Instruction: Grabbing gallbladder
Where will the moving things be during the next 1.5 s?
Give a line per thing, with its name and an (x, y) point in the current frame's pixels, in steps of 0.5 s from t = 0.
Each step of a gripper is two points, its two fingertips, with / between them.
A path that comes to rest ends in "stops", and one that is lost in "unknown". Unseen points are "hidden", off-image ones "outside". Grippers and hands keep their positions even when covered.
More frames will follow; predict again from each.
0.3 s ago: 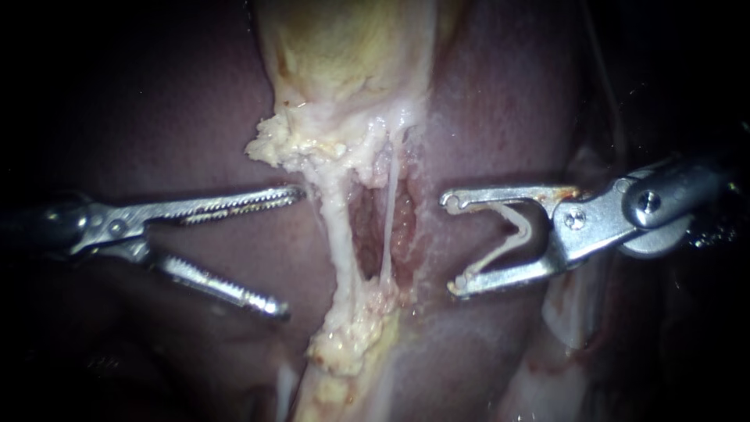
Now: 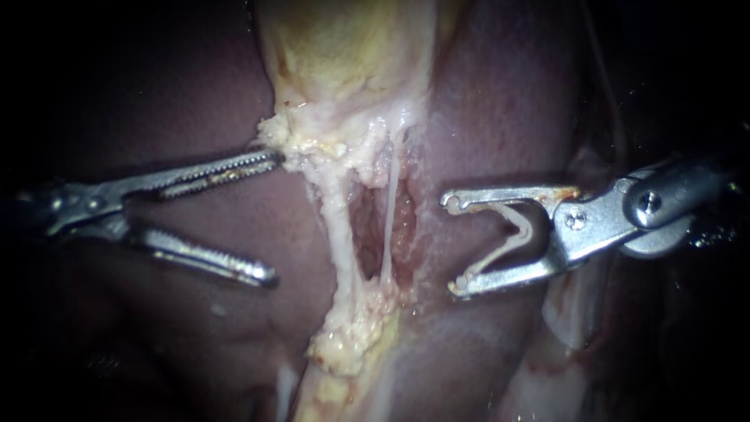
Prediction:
yellowish gallbladder: (347, 68) (347, 68) (357, 69) (367, 70)
left gripper: (281, 157)/(275, 279) (281, 90)/(289, 204) (301, 104)/(306, 176) (321, 117)/(324, 147)

